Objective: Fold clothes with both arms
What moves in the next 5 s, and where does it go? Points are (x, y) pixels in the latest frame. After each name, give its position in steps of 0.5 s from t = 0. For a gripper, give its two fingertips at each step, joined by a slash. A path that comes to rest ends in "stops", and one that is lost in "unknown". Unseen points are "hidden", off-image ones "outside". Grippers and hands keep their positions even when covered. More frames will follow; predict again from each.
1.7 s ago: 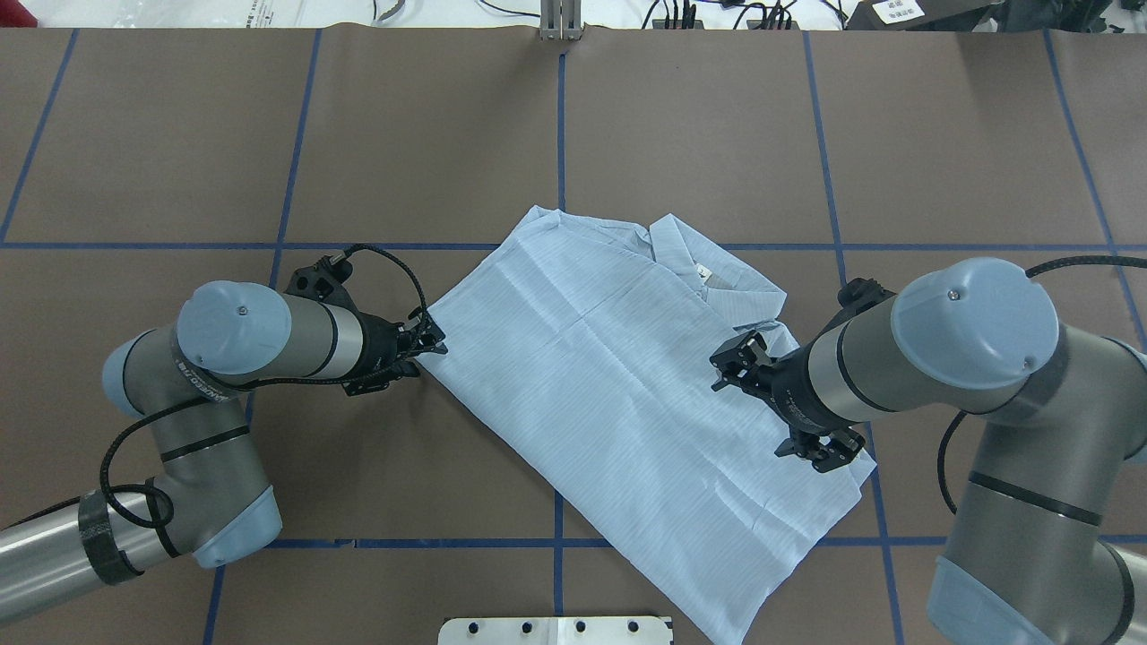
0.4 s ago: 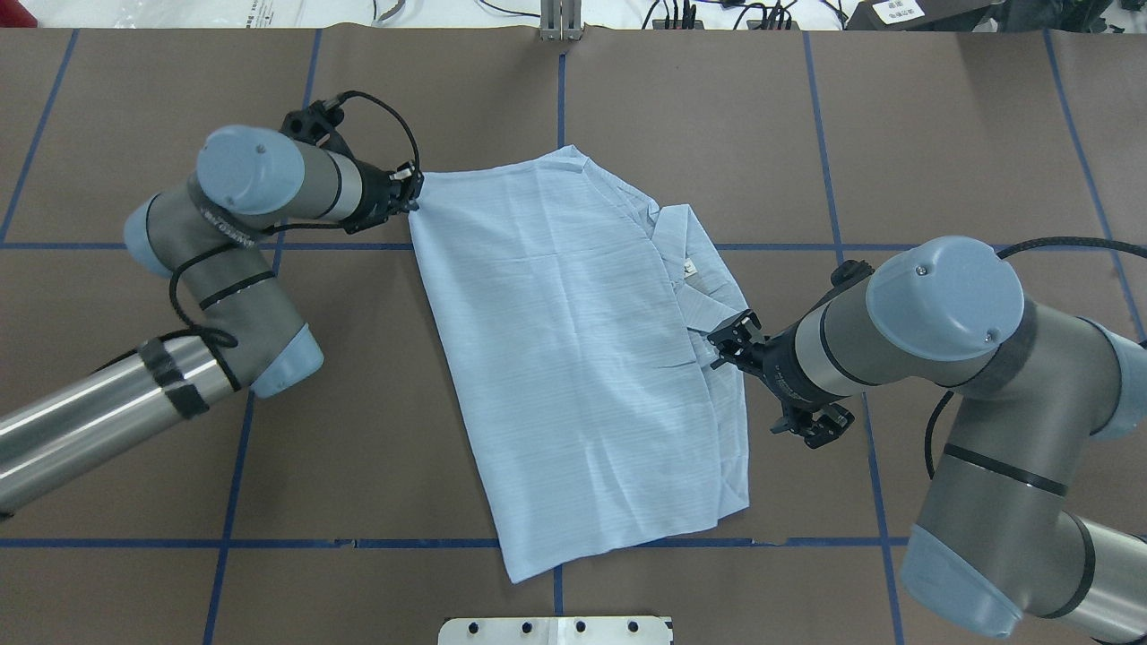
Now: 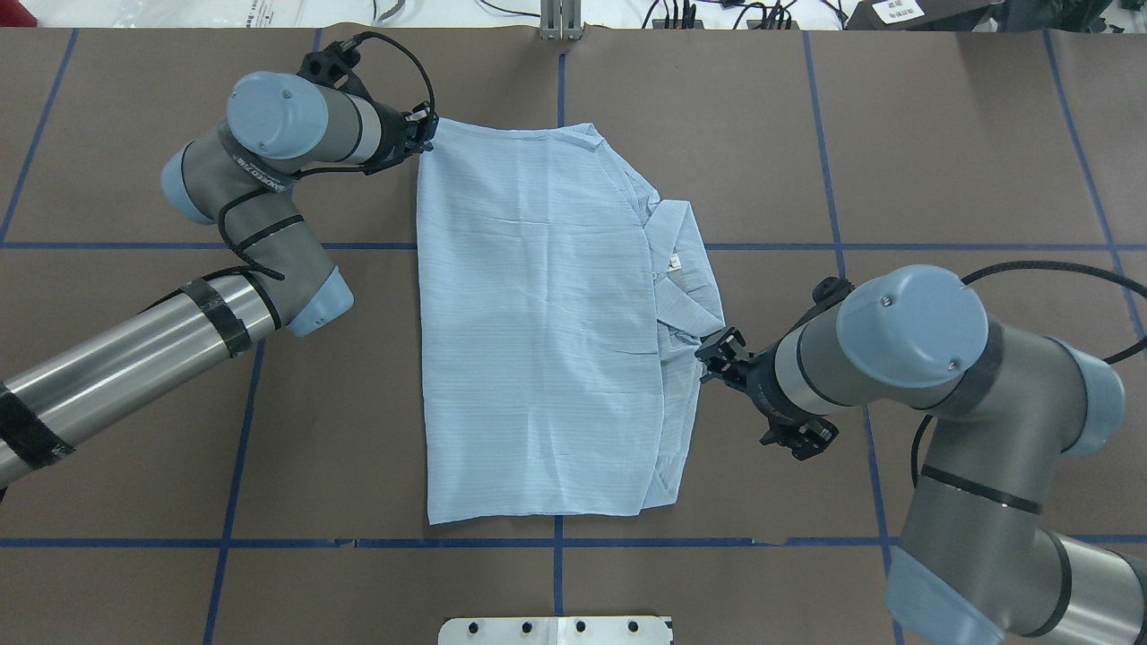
robot's left gripper: (428, 147)/(429, 146) (423, 161)/(444, 144) (419, 168)/(441, 152) (418, 170)/(439, 153) (413, 173)/(434, 156) stops
robot's right gripper: (708, 378)/(764, 434) (663, 418)/(717, 470) (638, 458)/(685, 513) (616, 457)/(658, 514) (621, 450)/(660, 506) (625, 454)/(657, 499) (634, 464)/(652, 489) (630, 457)/(665, 506) stops

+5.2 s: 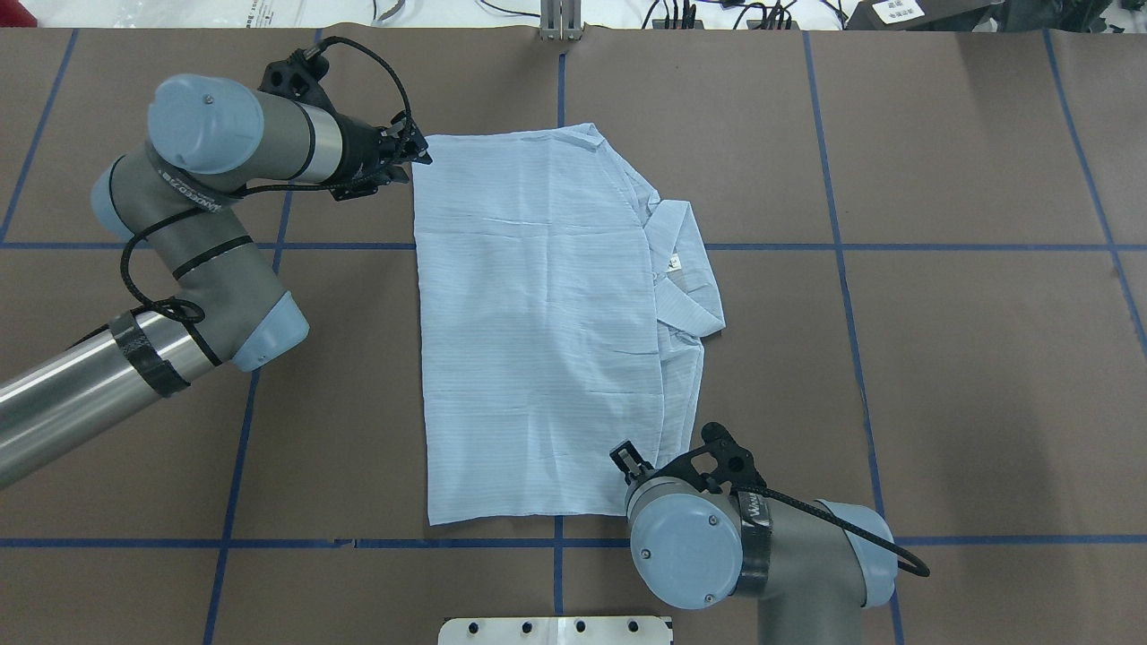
robot's left gripper: (407, 175)/(428, 158) (405, 177)/(426, 160) (405, 178)/(426, 161) (405, 179)/(426, 161) (422, 237)/(442, 218) (412, 380)/(432, 361) (411, 462)/(432, 442) (417, 509)/(439, 489) (418, 527)/(440, 507) (432, 525)/(439, 519) (450, 514)/(450, 514)
robot's right gripper: (633, 463)/(668, 512) (627, 465)/(658, 509) (630, 477)/(649, 504) (638, 486)/(640, 488) (642, 492)/(642, 493) (642, 501)/(643, 502) (638, 509)/(639, 510) (636, 509)/(637, 510) (635, 506)/(636, 507) stops

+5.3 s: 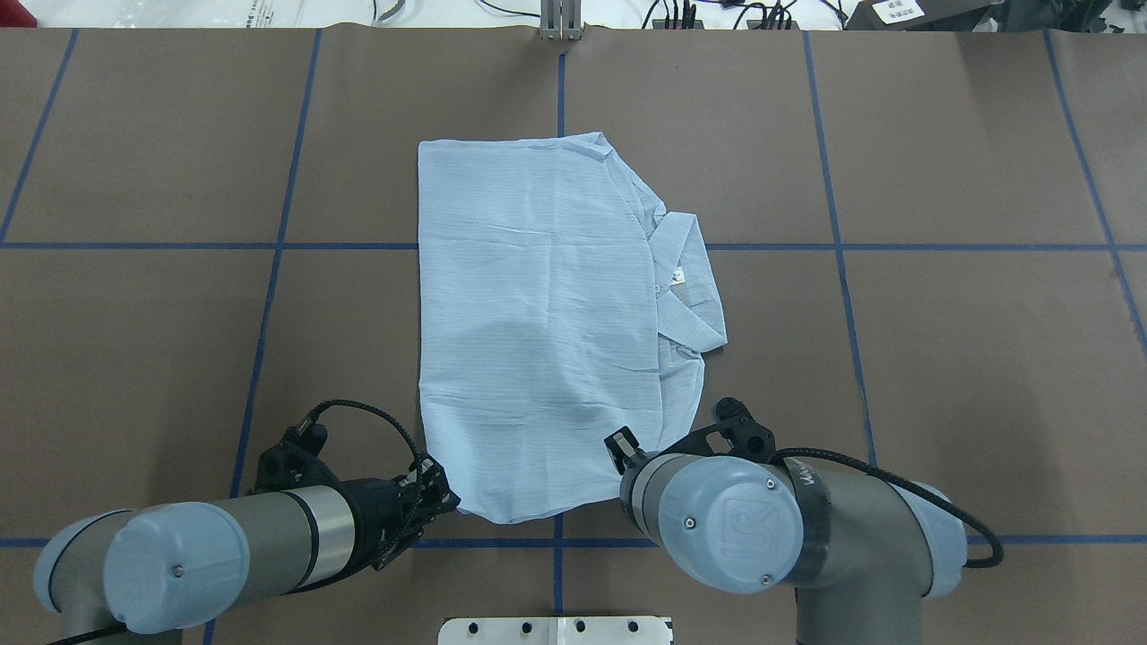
light blue shirt: (557, 328) (558, 324) (560, 315) (564, 290) (556, 272) (554, 254) stops
robot's left gripper: (453, 499)/(453, 498) (444, 487)/(444, 487) (449, 401)/(449, 400) (445, 267)/(445, 267) (439, 187)/(439, 187) (430, 151)/(430, 151) (433, 147)/(433, 146) (414, 142)/(425, 124) (332, 151)/(348, 137) (154, 139)/(173, 135) outside/(14, 156)
robot's right gripper: (633, 481)/(633, 482) (639, 462)/(640, 463) (655, 386)/(655, 388) (628, 243)/(628, 244) (604, 179)/(604, 180) (606, 156)/(606, 157) (608, 154)/(611, 160) (614, 124)/(641, 171) (743, 112)/(784, 160) (937, 146)/(996, 183) (1117, 233)/outside

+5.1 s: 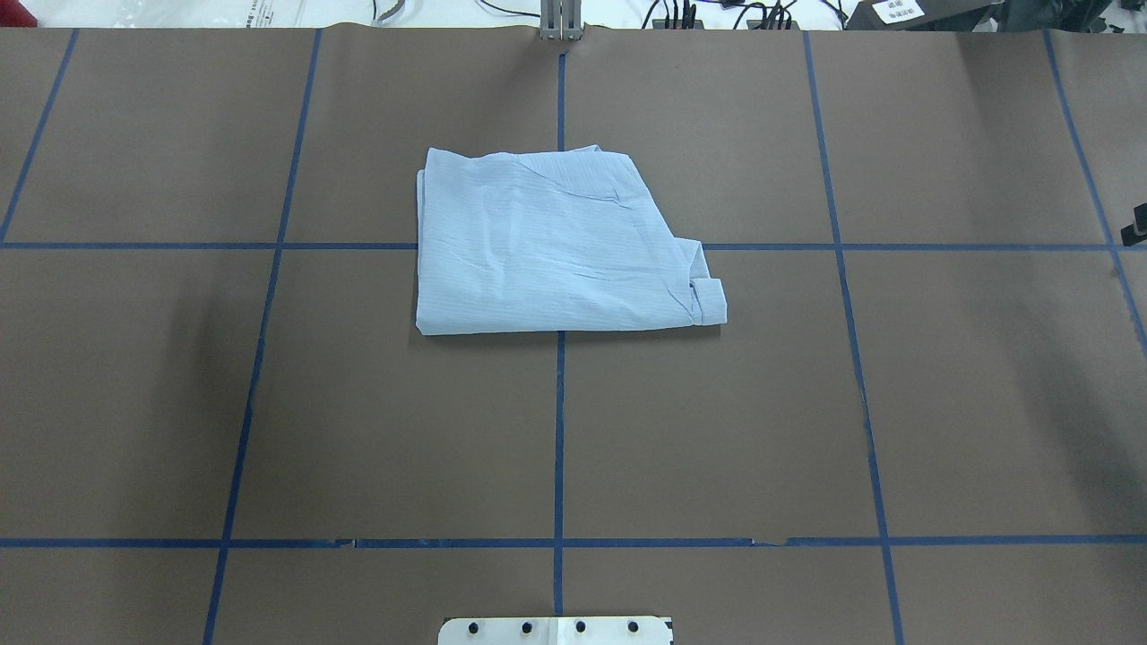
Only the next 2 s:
robot's right gripper: (1125, 237)/outside outside (1141, 237)/outside stops

